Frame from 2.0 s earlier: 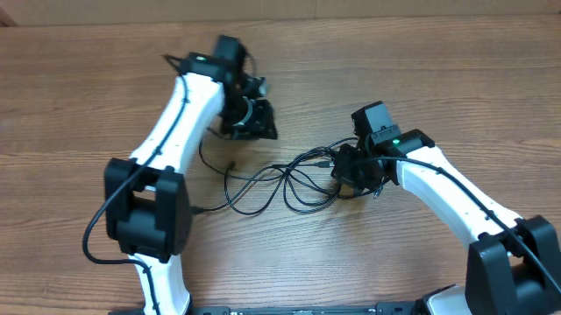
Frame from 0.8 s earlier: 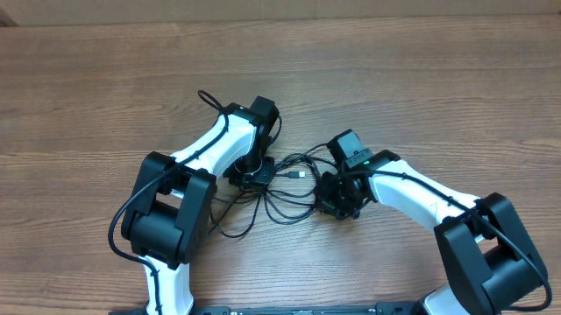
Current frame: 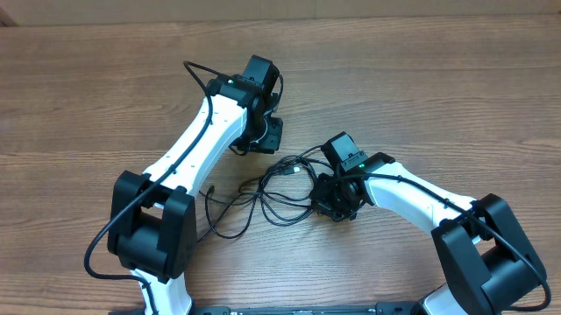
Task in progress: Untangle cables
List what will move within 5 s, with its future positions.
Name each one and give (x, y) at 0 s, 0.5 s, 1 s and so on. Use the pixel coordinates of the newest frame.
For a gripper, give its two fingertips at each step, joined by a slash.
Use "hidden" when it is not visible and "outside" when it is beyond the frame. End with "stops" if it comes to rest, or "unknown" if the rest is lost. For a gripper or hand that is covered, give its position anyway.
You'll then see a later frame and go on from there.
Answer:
short black USB cable: (270, 192) (271, 192) (273, 191) (273, 182) (271, 161) (269, 140) (273, 136) (281, 143) (280, 155) (280, 164) (280, 166)
black cable with silver plug: (279, 190) (281, 189) (283, 189) (282, 179) (279, 157) (275, 136) (280, 131) (290, 139) (290, 152) (289, 164) (289, 166)
long black USB cable: (261, 197) (263, 196) (265, 195) (265, 186) (263, 165) (262, 144) (266, 139) (274, 146) (275, 158) (274, 170) (273, 172)
robot's left gripper: (260, 147)/(271, 148) (278, 147)/(278, 147) (279, 155)/(287, 157) (274, 165)/(283, 168) (275, 171)/(276, 171) (270, 117)/(270, 117) (214, 97)/(214, 97) (271, 103)/(271, 103) (272, 122)/(285, 124) (252, 149)/(272, 151) (267, 135)/(283, 137)
robot's right gripper: (315, 208)/(318, 210) (325, 202)/(327, 203) (326, 199)/(329, 201) (320, 196)/(331, 203) (319, 194)/(327, 197) (319, 173)/(335, 180) (321, 147)/(352, 165) stops

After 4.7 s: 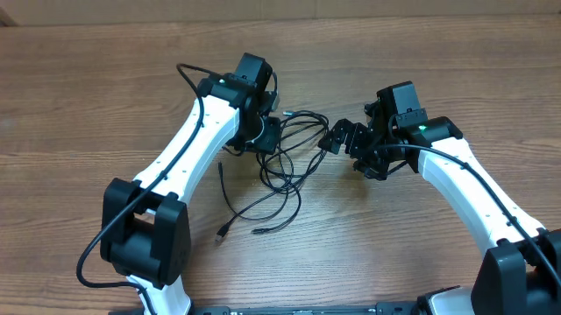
short black USB cable: (280, 166) (280, 166) (281, 166) (283, 165) (283, 164) (283, 164) (283, 164) (282, 158) (282, 154) (281, 148) (280, 140)
robot's left gripper: (259, 147)/(274, 148) (278, 129)/(294, 134) (286, 146)/(294, 149) (289, 133)/(292, 134) (288, 138)/(289, 139) (286, 136)/(292, 138) (286, 147)/(286, 147) (287, 132)/(287, 132) (287, 123)/(287, 123) (290, 105)/(290, 105) (288, 88)/(288, 88)
robot's right gripper: (323, 146)/(354, 165) (323, 146)/(354, 165) (323, 146)/(354, 165) (323, 146)/(354, 165) (323, 146)/(354, 165) (323, 146)/(354, 165) (323, 146)/(354, 165) (323, 146)/(354, 165) (323, 146)/(354, 165) (325, 139)/(349, 153) (295, 142)/(320, 150)

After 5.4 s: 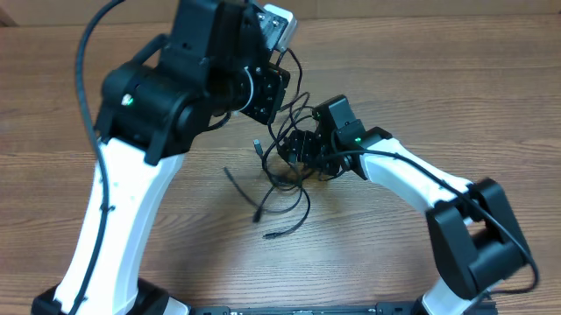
short black USB cable: (280, 127) hidden hidden (139, 95) (147, 110) (124, 132) (140, 137) (157, 142) (167, 145) stops
black cable with silver plug: (293, 163) (302, 162) (312, 159) stops
robot's left gripper: (282, 81)/(282, 81) (222, 54)/(222, 54) (120, 60)/(121, 60) (88, 57)/(88, 56) (81, 57)/(82, 57) (74, 105)/(74, 105) (109, 132)/(113, 129) (127, 140)/(150, 124) (148, 138)/(181, 125) (133, 120)/(168, 118) (154, 131)/(185, 134)
robot's right gripper: (283, 152)/(309, 161) (299, 155)/(323, 165) (314, 149)/(339, 163) (312, 146)/(340, 163) (294, 154)/(327, 167) stops

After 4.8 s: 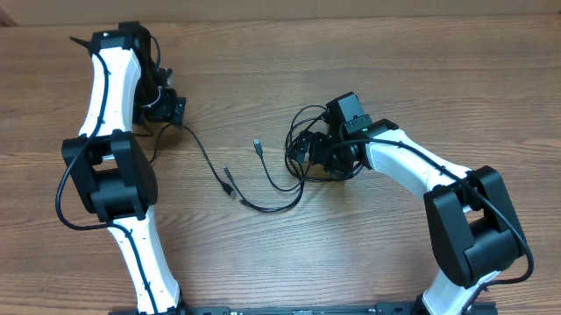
short black USB cable: (167, 145) (167, 144) (167, 139) (165, 140) (162, 138) (95, 79) (58, 77) (71, 91) (84, 105) (90, 119) (83, 136)
robot's left gripper: (148, 125)/(183, 127) (163, 140)/(173, 142) (144, 120)/(166, 122) (144, 141)/(163, 143) (152, 137)/(153, 137) (89, 68)/(90, 68) (41, 69)/(42, 69) (52, 88)/(52, 88) (75, 104)/(76, 104) (76, 124)/(91, 119) (96, 162)/(101, 159)

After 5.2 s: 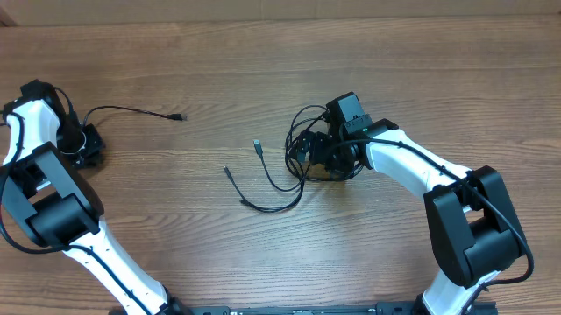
short black USB cable: (81, 143) (81, 143) (81, 143) (81, 143) (78, 150) (75, 156) (75, 156) (74, 155) (67, 157) stops
robot's left gripper: (97, 166)/(102, 163) (97, 163)/(101, 160) (57, 152)/(57, 152) (31, 169)/(31, 169) (57, 199)/(57, 199) (51, 137)/(72, 119) (99, 102)/(129, 100) (114, 118)/(123, 118) (78, 135)/(82, 134) (59, 139)/(87, 115) (48, 75)/(70, 49)

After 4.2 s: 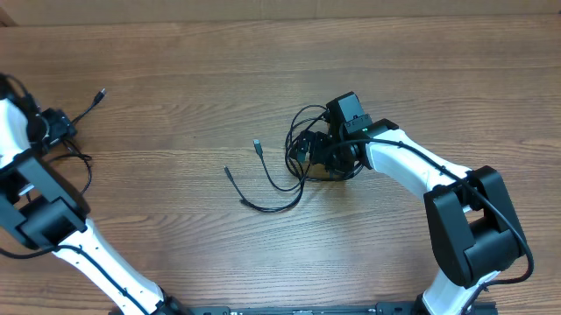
black cable with silver plug: (312, 159) (312, 159) (312, 159) (313, 159) (320, 155) (324, 153) (324, 153) (324, 153) (324, 153) (322, 150) (324, 168)
robot's left gripper: (49, 152)/(76, 134) (51, 116)/(78, 92) (101, 86)/(110, 66) (212, 108)/(212, 108) (264, 127)/(266, 128) (282, 147)/(294, 149) (290, 163)/(304, 166) (305, 173)/(324, 180) (311, 177)/(311, 177) (327, 137)/(327, 137) (341, 76)/(341, 76)
robot's right gripper: (293, 155)/(326, 167) (293, 155)/(326, 167) (293, 155)/(326, 167) (296, 164)/(329, 176) (336, 139)/(374, 154) (387, 148)/(424, 169) (421, 162)/(456, 188) (429, 146)/(461, 173) stops

